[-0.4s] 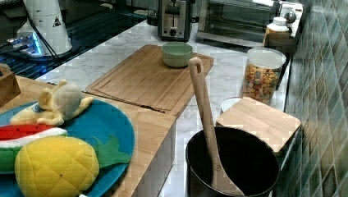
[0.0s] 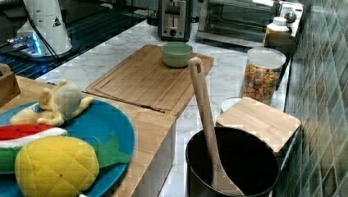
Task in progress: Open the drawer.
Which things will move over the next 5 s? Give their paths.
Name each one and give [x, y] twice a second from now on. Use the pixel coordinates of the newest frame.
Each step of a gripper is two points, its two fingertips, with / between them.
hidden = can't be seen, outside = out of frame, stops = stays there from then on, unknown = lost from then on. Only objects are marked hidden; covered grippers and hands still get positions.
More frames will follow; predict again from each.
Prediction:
wooden drawer with black handle: [72, 136] [72, 136] [72, 136] [72, 136] [72, 136] [72, 136] [72, 136] [72, 136] [72, 136] [72, 135] [86, 121]
black robot gripper: outside outside [152, 36]/[180, 32] [141, 45]/[168, 40] [121, 59]/[148, 53] [102, 74]/[127, 66] [96, 86]/[122, 78] [94, 97]/[121, 88] [96, 103]/[123, 94] [98, 109]/[125, 101] [111, 97]/[134, 91]

